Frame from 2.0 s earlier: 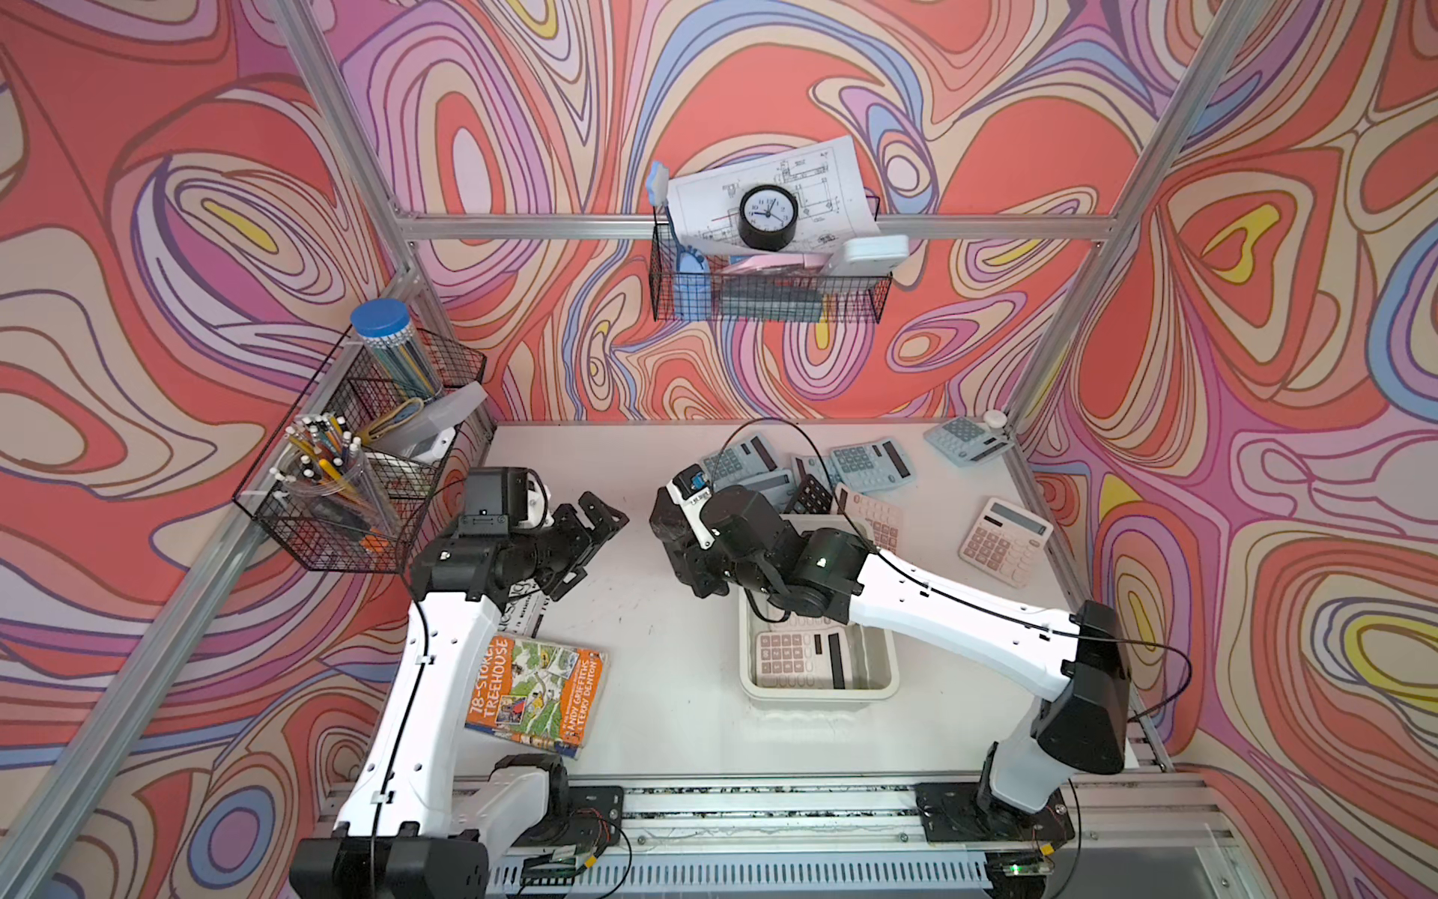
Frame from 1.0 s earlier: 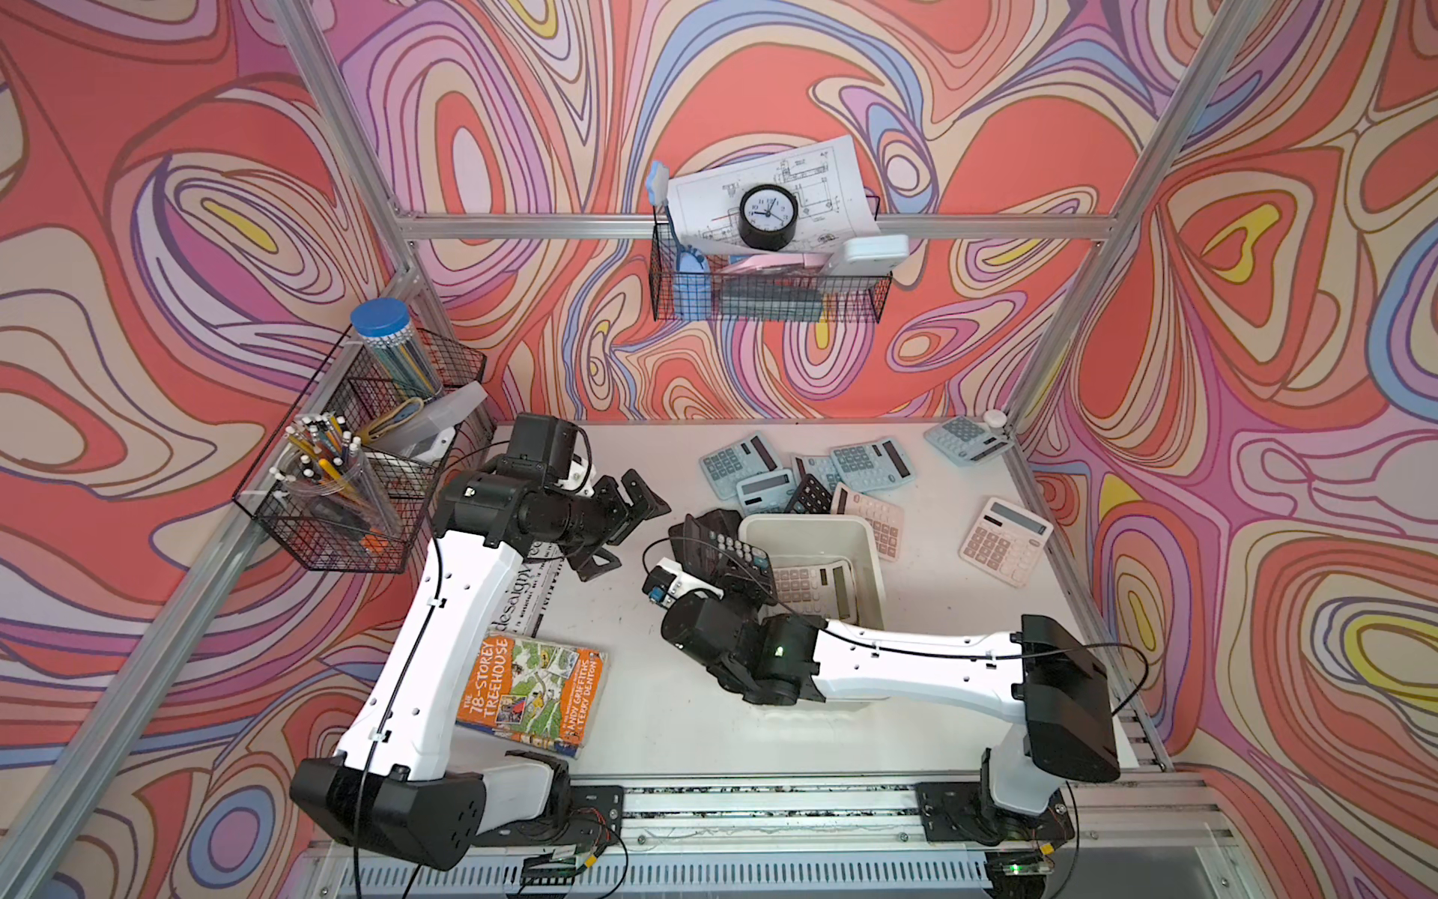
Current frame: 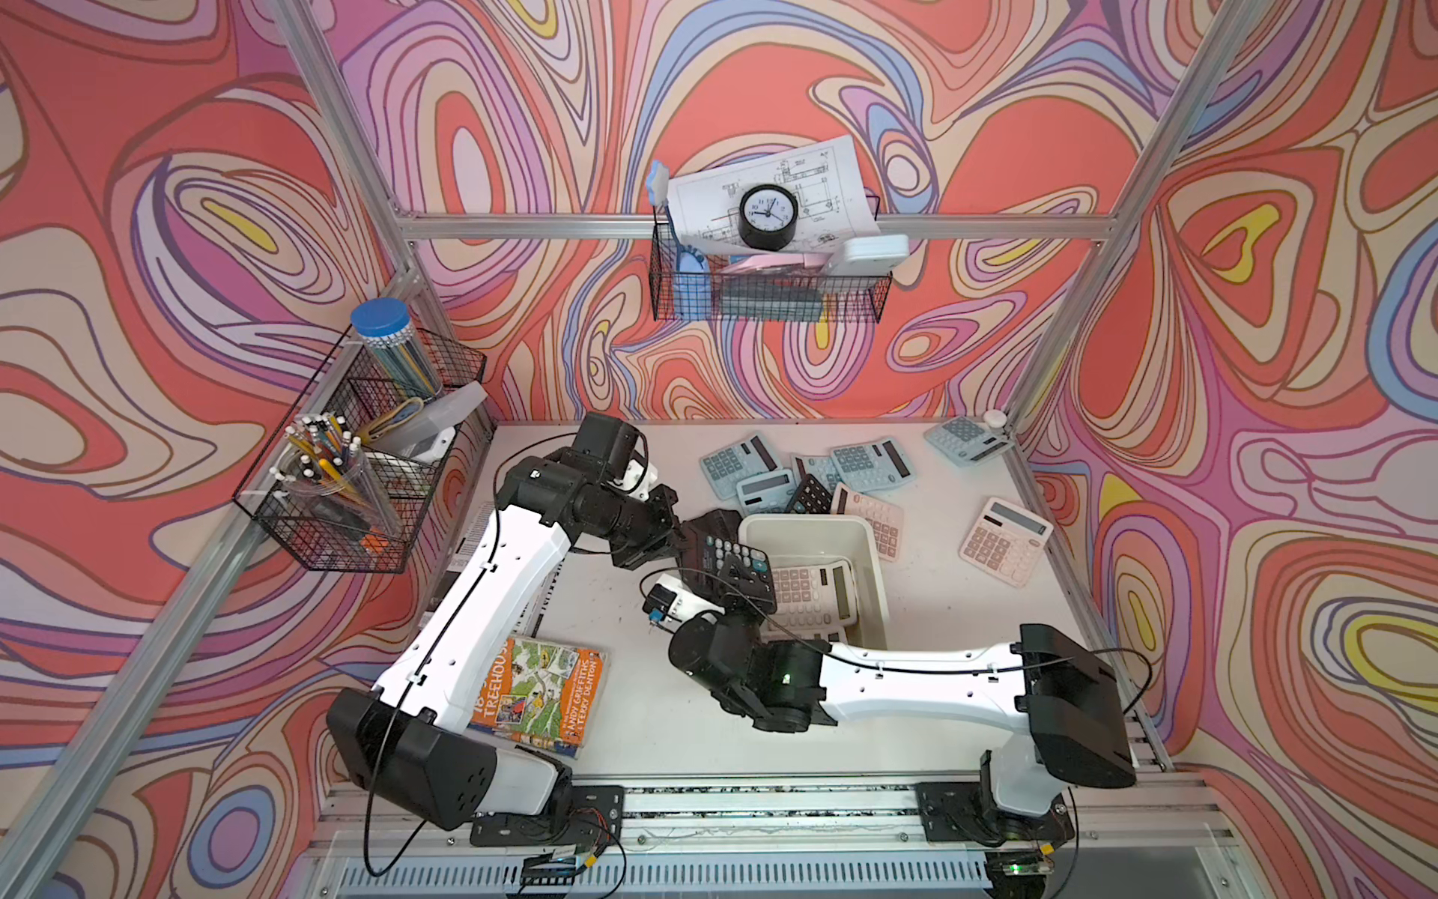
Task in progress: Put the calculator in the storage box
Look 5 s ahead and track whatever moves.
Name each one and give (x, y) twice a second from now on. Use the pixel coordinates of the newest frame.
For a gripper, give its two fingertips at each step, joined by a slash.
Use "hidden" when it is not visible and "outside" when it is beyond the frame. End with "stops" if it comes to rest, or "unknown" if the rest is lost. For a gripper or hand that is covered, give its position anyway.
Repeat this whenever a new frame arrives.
black calculator: (726, 571) (723, 542) (739, 540) (780, 557) (809, 580) (807, 584) (803, 583) (795, 589) stops
robot's left gripper: (690, 545)/(692, 544) (688, 521)/(690, 520) (689, 515)/(691, 514) (746, 534)/(748, 534) (783, 556)/(784, 555) (783, 561)/(785, 560) (776, 559)/(778, 559) (770, 547)/(788, 544) (738, 527)/(784, 521) (660, 565)/(715, 548) (661, 566)/(712, 546)
robot's right gripper: (722, 575)/(731, 558) (734, 589)/(776, 543) (798, 557)/(867, 529) (862, 530)/(929, 533) (881, 540)/(941, 557) (879, 554)/(935, 574) (880, 553)/(935, 573) (880, 554)/(934, 574) (883, 552)/(937, 574) (897, 546)/(948, 573) (962, 528)/(1004, 571)

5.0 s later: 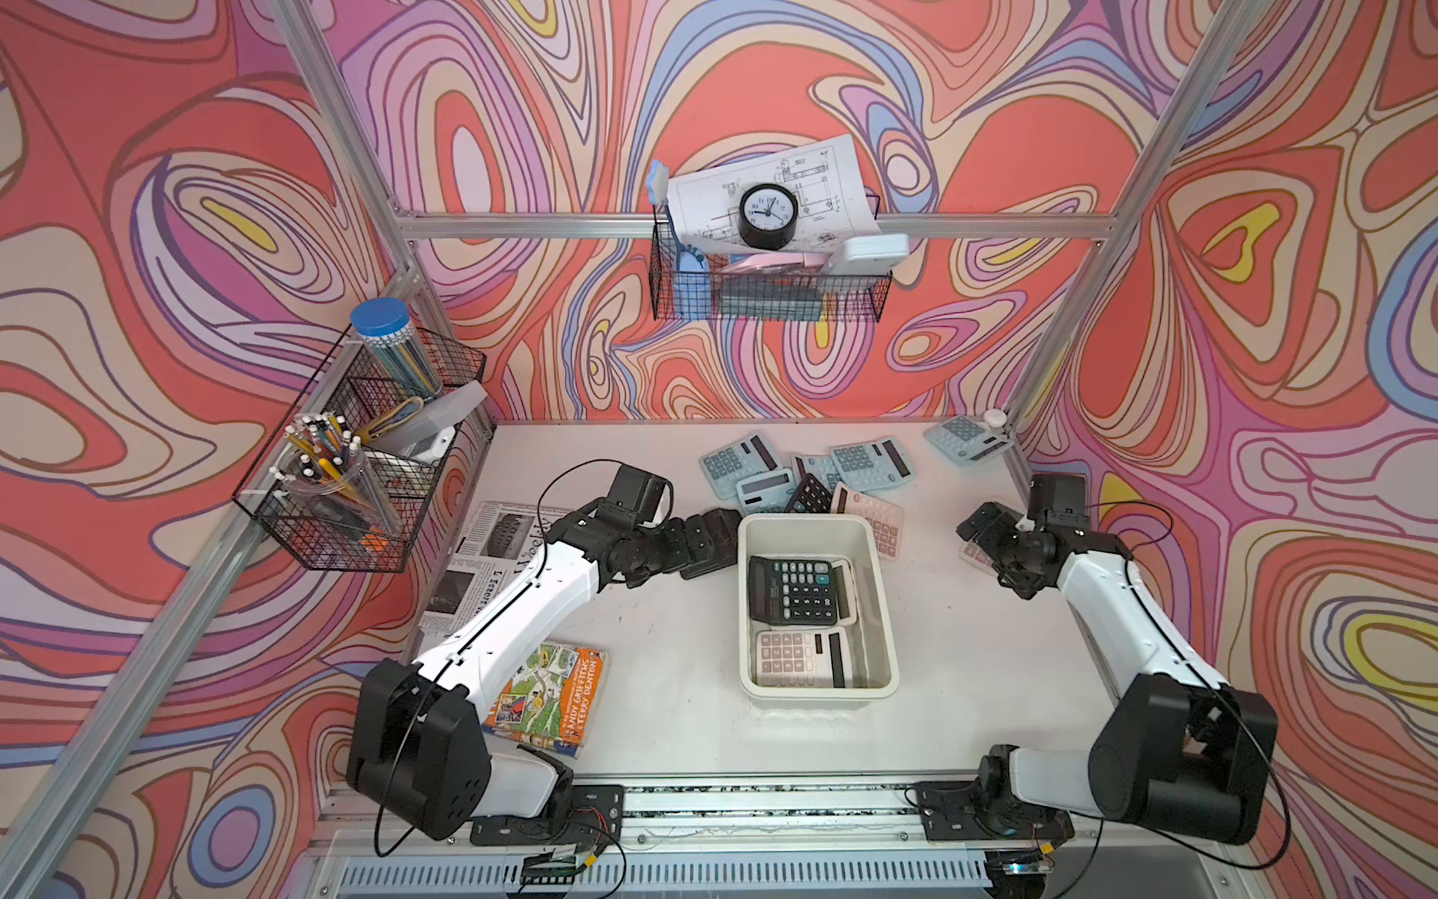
pink calculator: (1004, 539) (1004, 539) (998, 534) (960, 529) (953, 535) (945, 541) (939, 546) (939, 546) (927, 547) (919, 564) (917, 561)
robot's left gripper: (661, 566)/(712, 546) (670, 562)/(719, 542) (676, 562)/(723, 542) (682, 554)/(729, 534) (688, 532)/(735, 515) (689, 530)/(738, 513) (777, 484)/(828, 478) (786, 482)/(837, 480) (742, 489)/(795, 486) (735, 509)/(786, 506) (725, 510)/(776, 505)
robot's right gripper: (962, 528)/(1004, 571) (998, 505)/(1046, 538) (980, 508)/(1028, 529) (901, 522)/(950, 524) (915, 503)/(969, 517) (927, 512)/(976, 539) (981, 533)/(1016, 578) (972, 513)/(998, 556) (943, 493)/(965, 530) (919, 511)/(950, 546) (926, 571)/(962, 611)

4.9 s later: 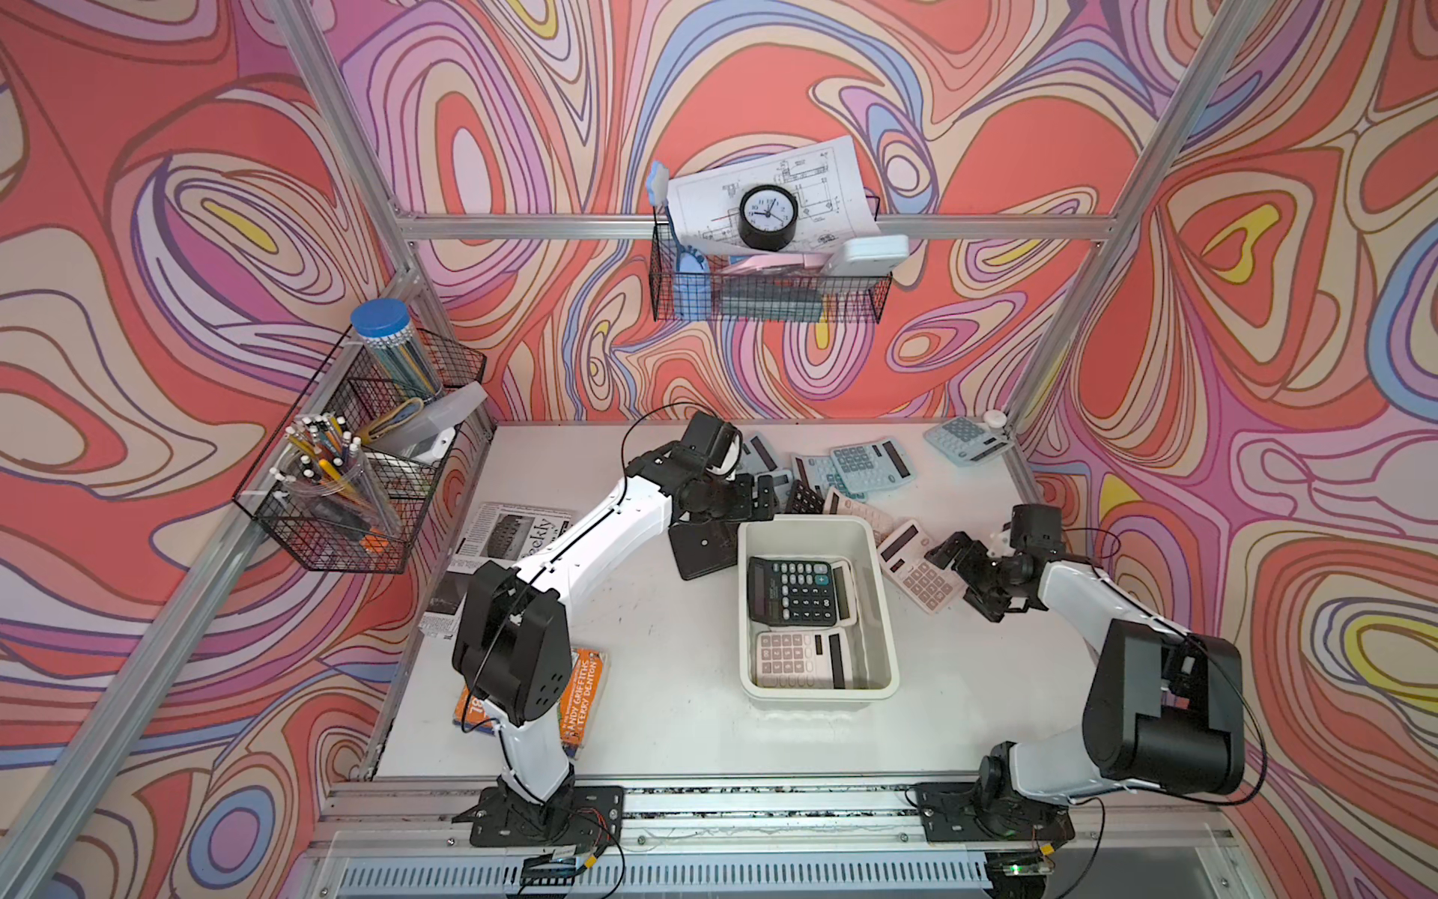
pink calculator: (919, 564) (908, 546) (910, 539) (912, 527) (912, 496) (875, 531) (829, 578) (808, 614) (794, 641) stops
robot's left gripper: (727, 510)/(778, 505) (723, 501)/(774, 494) (729, 505)/(778, 498) (707, 524)/(758, 517) (678, 541)/(731, 532) (685, 572)/(733, 559) (669, 591)/(717, 577) (665, 590)/(714, 574) (665, 586)/(714, 571) (665, 584)/(714, 569) (682, 593)/(728, 577)
robot's right gripper: (928, 556)/(964, 595) (912, 543)/(927, 576) (910, 553)/(914, 570) (918, 547)/(920, 553) (938, 508)/(940, 514) (894, 553)/(897, 558) (858, 588)/(862, 593) (818, 630)/(825, 633) (798, 646)/(810, 650) (803, 646)/(831, 654) (796, 623)/(828, 628)

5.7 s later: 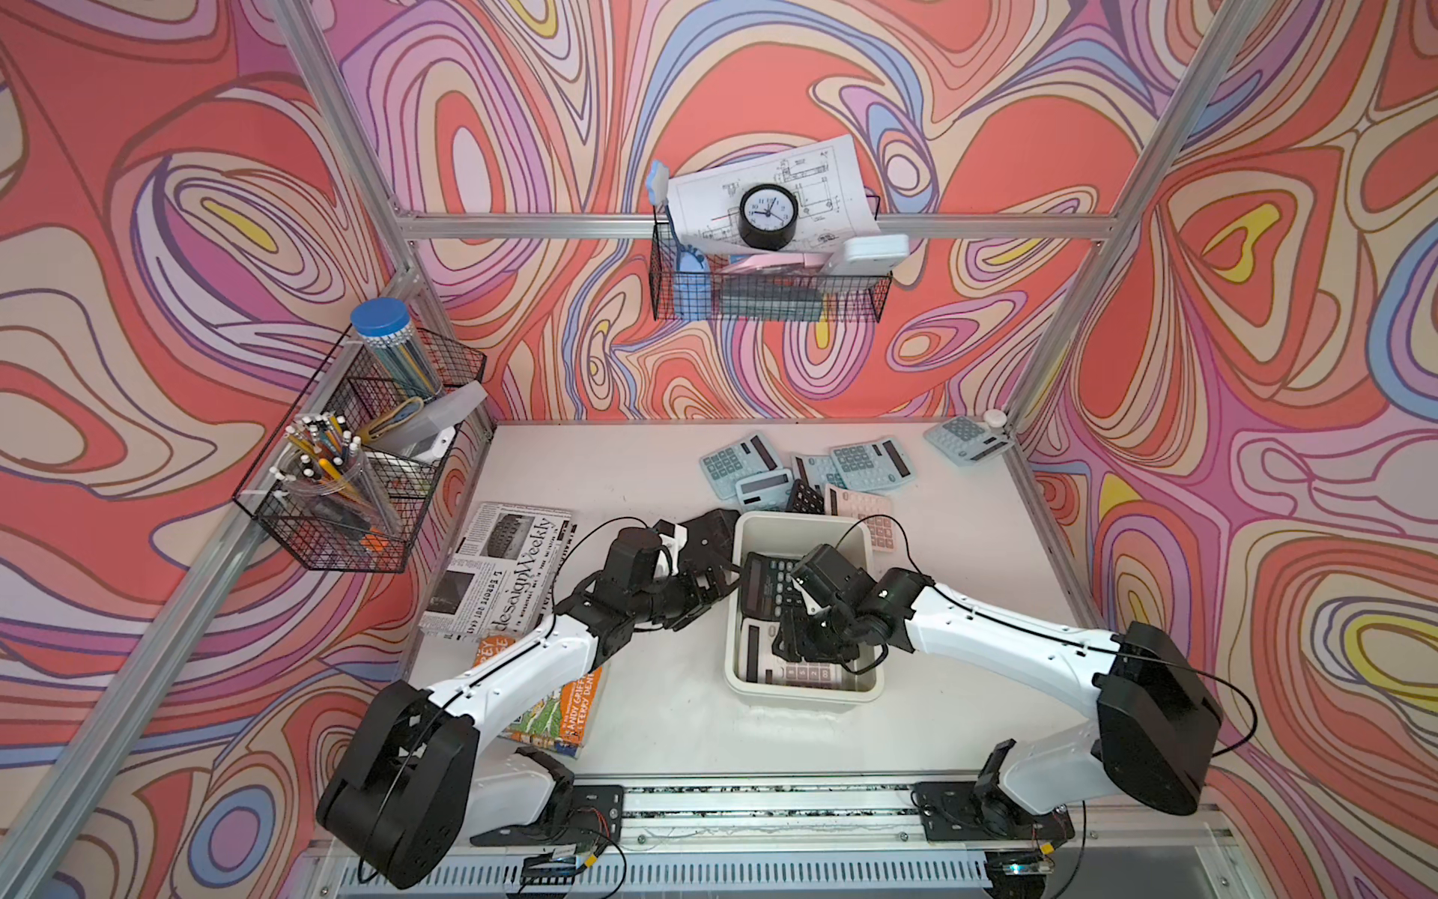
black calculator with plain back: (705, 542) (705, 542) (705, 542) (705, 542) (705, 542) (705, 542) (702, 543) (675, 563) (658, 578) stops
robot's left gripper: (713, 601)/(746, 576) (732, 620)/(769, 599) (751, 633)/(794, 616) (670, 569)/(720, 552) (672, 519)/(717, 500) (682, 511)/(727, 501) (690, 528)/(734, 530) (659, 554)/(702, 556) (640, 567)/(686, 559) (642, 621)/(684, 594) (660, 625)/(687, 586)
robot's right gripper: (776, 650)/(805, 651) (822, 562)/(853, 570) (872, 541)/(902, 553) (878, 538)/(911, 551) (871, 536)/(915, 555) (868, 535)/(912, 554) (862, 532)/(905, 552) (857, 529)/(898, 550) (850, 527)/(888, 547) (774, 519)/(813, 527) (697, 509)/(737, 510)

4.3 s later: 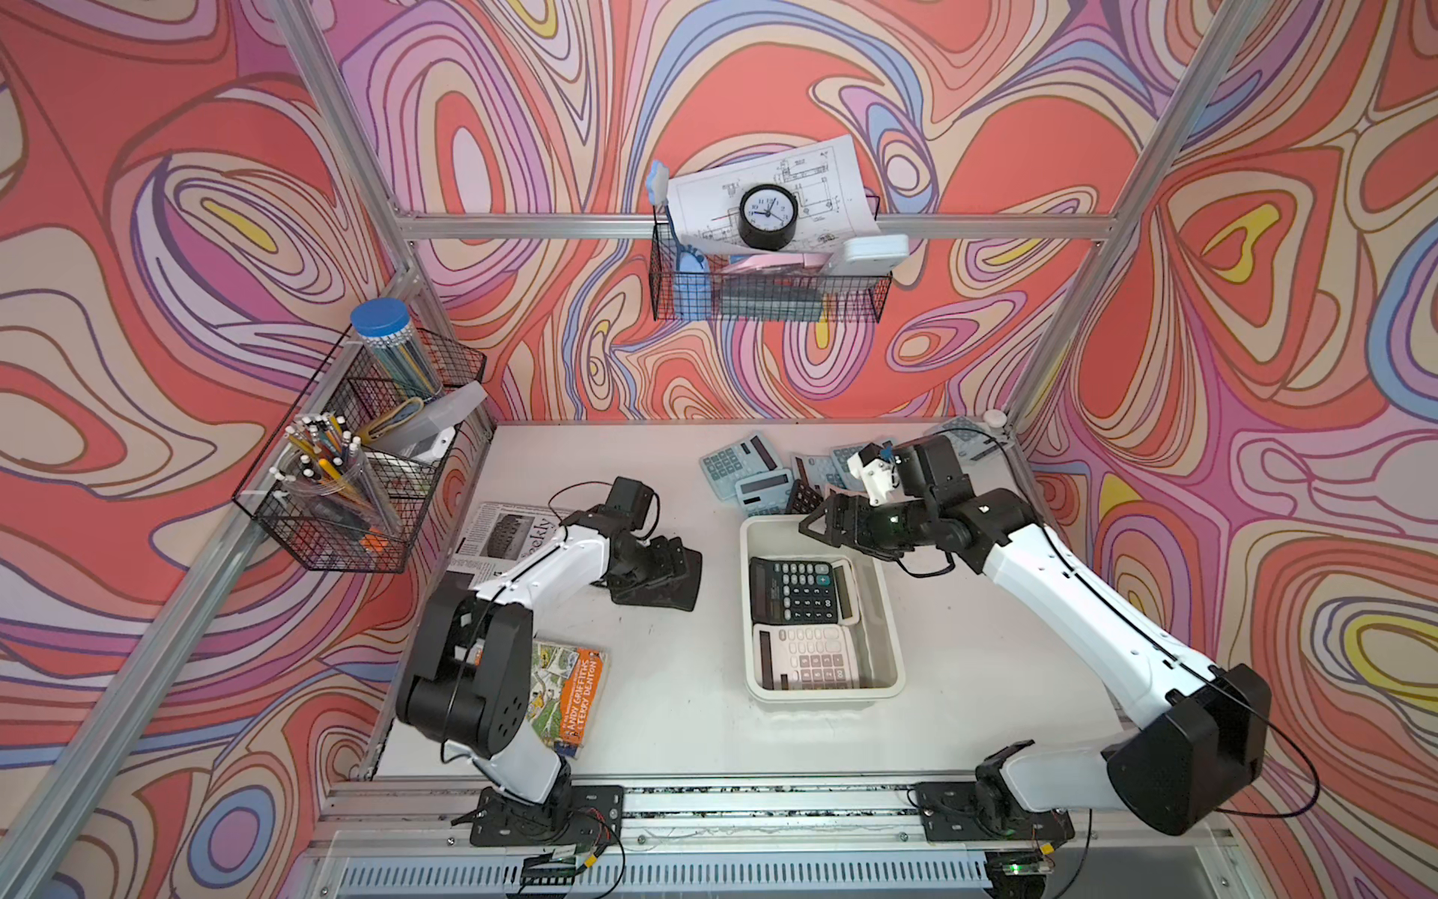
black calculator with plain back: (658, 578) (658, 570) (658, 563) (658, 553) (656, 539) (665, 526) (665, 526) (666, 519) (669, 502) stops
robot's left gripper: (641, 587)/(687, 569) (651, 629)/(684, 593) (671, 608)/(687, 571) (669, 585)/(673, 556) (667, 567)/(666, 557) (657, 573)/(658, 570) (646, 581)/(658, 550) (663, 567)/(671, 534) (679, 529)/(680, 528) (674, 505)/(678, 495) (678, 501)/(701, 480)
robot's right gripper: (804, 528)/(842, 540) (721, 507)/(760, 510) (687, 510)/(726, 510) (701, 520)/(742, 519) (710, 510)/(752, 509) (717, 515)/(760, 513) (721, 513)/(763, 512) (720, 514)/(763, 513) (735, 516)/(779, 514) (747, 514)/(793, 513) (865, 475)/(908, 495)

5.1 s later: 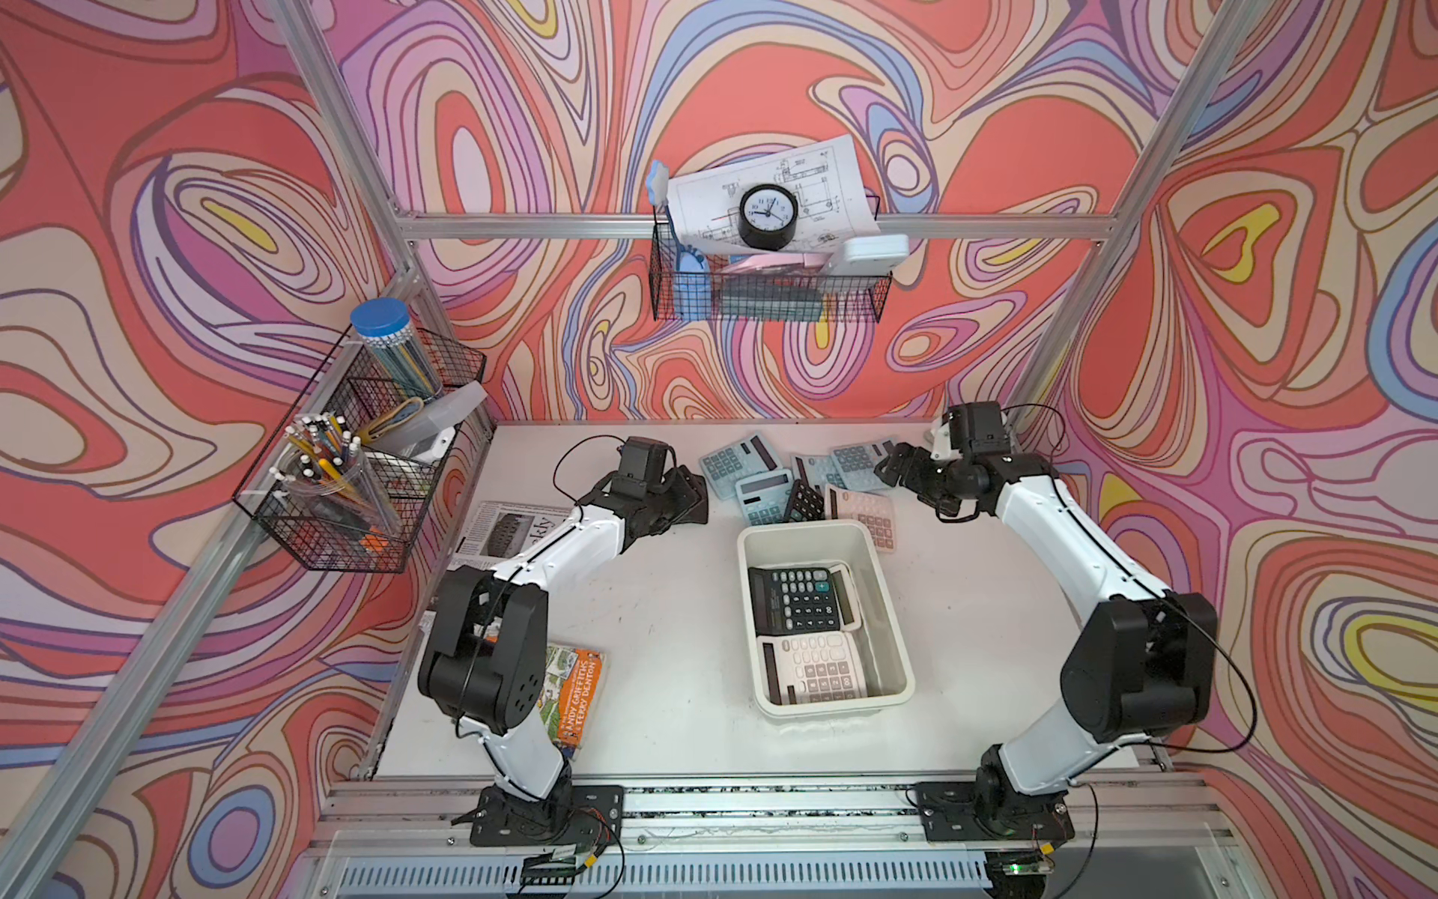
light blue calculator: (867, 465) (867, 465) (867, 465) (864, 463) (868, 456) (892, 445) (894, 458) (847, 535) (818, 560) (809, 570) (802, 582)
black calculator with plain back: (670, 499) (670, 499) (670, 500) (669, 512) (667, 529) (667, 530) (667, 530) (665, 533) (656, 555) stops
robot's left gripper: (678, 506)/(704, 485) (667, 506)/(701, 487) (674, 482)/(710, 475) (669, 517)/(704, 514) (654, 553)/(690, 547) (654, 513)/(694, 507) (660, 503)/(699, 499) (654, 538)/(688, 533) (646, 567)/(680, 560) (639, 523)/(678, 512) (638, 524)/(674, 513)
robot's right gripper: (877, 470)/(918, 492) (898, 473)/(933, 495) (885, 464)/(915, 479) (881, 469)/(896, 478) (888, 469)/(892, 472) (916, 455)/(920, 458) (925, 473)/(929, 476) (883, 543)/(888, 546) (852, 564)/(858, 566) (838, 572)/(845, 574) (826, 576)/(845, 582)

